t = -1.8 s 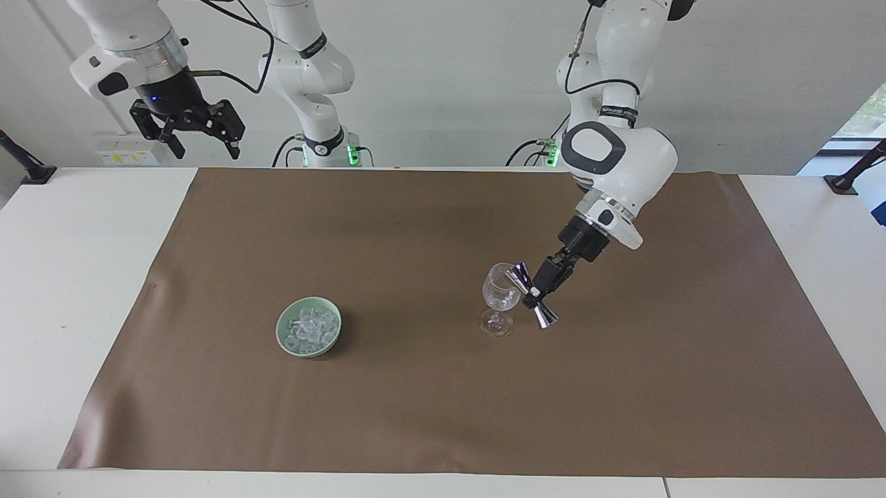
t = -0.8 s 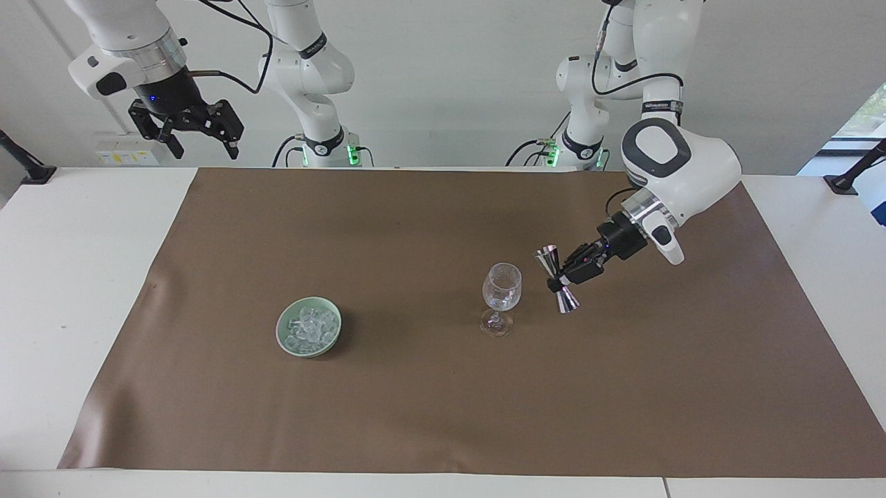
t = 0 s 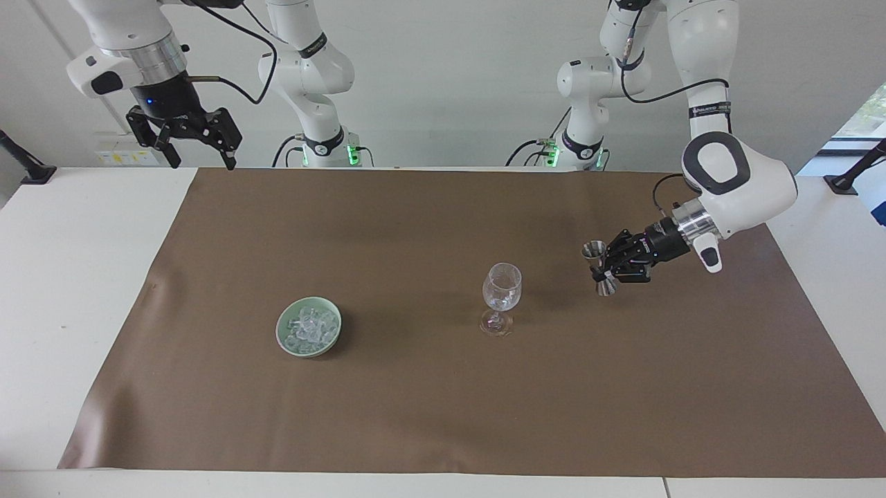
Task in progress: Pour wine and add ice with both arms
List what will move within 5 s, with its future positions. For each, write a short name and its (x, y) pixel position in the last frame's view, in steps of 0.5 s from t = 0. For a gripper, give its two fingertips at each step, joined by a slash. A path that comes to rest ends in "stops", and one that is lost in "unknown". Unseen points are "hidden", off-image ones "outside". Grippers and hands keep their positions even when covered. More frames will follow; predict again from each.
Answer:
metal jigger: (599, 268) (623, 273) (641, 288) (642, 293) stops
robot's left gripper: (596, 279)/(593, 273) (622, 289)/(618, 281) (639, 303)/(634, 295) (638, 306)/(633, 297) (636, 308)/(631, 300) (642, 310)/(638, 302) (641, 310)/(636, 302) (640, 311)/(635, 302) (644, 313)/(636, 300) (657, 322)/(636, 287) (677, 319)/(656, 285)
robot's right gripper: (180, 166)/(231, 168) (243, 244)/(288, 246) (279, 302)/(320, 303) (282, 314)/(322, 316) (286, 315)/(323, 321) (292, 318)/(320, 323) (295, 319)/(317, 323) (297, 320)/(315, 323) (300, 321)/(313, 323) (297, 323)/(310, 325) (290, 309)/(305, 312)

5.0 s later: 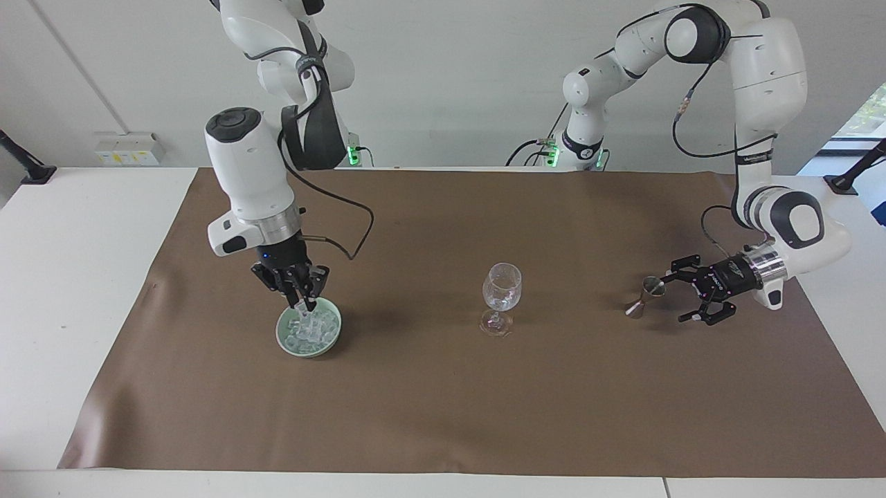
clear ice cube: (302, 306) (387, 280) (451, 256) (472, 249) (498, 259) (505, 261) (506, 265) (504, 272) stops
robot's left gripper: (679, 319)/(658, 286) (713, 313)/(692, 282) (725, 284)/(714, 258) (728, 259)/(736, 241) (700, 224)/(733, 213) (683, 195)/(728, 192) (667, 192)/(713, 190) (665, 188)/(711, 186) (661, 186)/(706, 187) (668, 190)/(714, 191) (675, 189)/(722, 188)
robot's right gripper: (295, 306)/(309, 309) (380, 277)/(395, 280) (443, 253)/(458, 255) (465, 244)/(480, 245) (492, 258)/(507, 260) (501, 261)/(516, 263) (499, 268)/(514, 270) stops

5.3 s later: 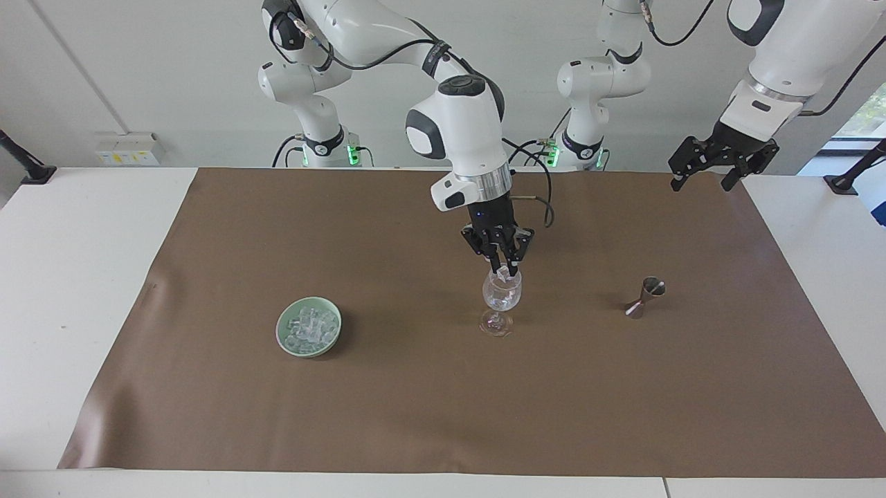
clear ice cube: (504, 274) (503, 287) (503, 296) stops
robot's right gripper: (498, 271)/(512, 274) (496, 271)/(513, 274) (495, 272)/(512, 275) (486, 275)/(504, 278) (433, 285)/(451, 289) (356, 267)/(377, 270) (282, 242)/(322, 248) (205, 220)/(258, 220) (171, 184)/(225, 187) (178, 185)/(231, 187) (180, 179)/(232, 180)

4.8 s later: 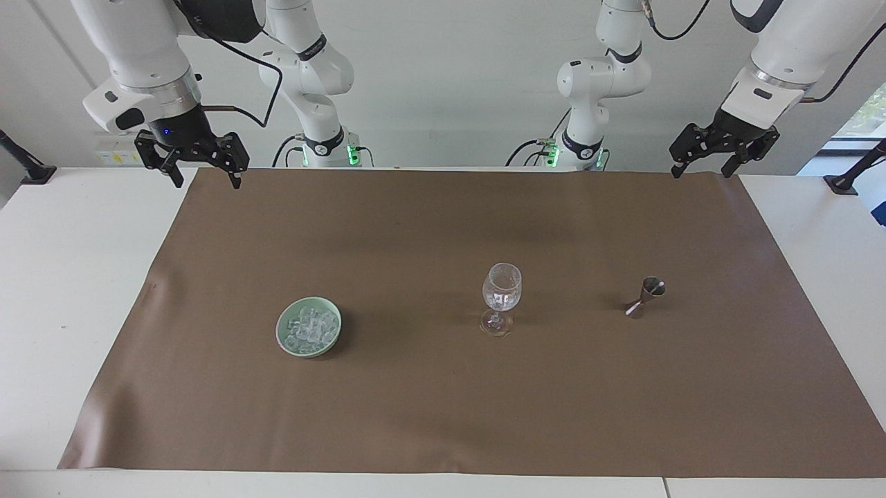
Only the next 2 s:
robot's right gripper: (182, 183)/(236, 185) (163, 168)/(215, 169) (139, 154)/(192, 156) stops

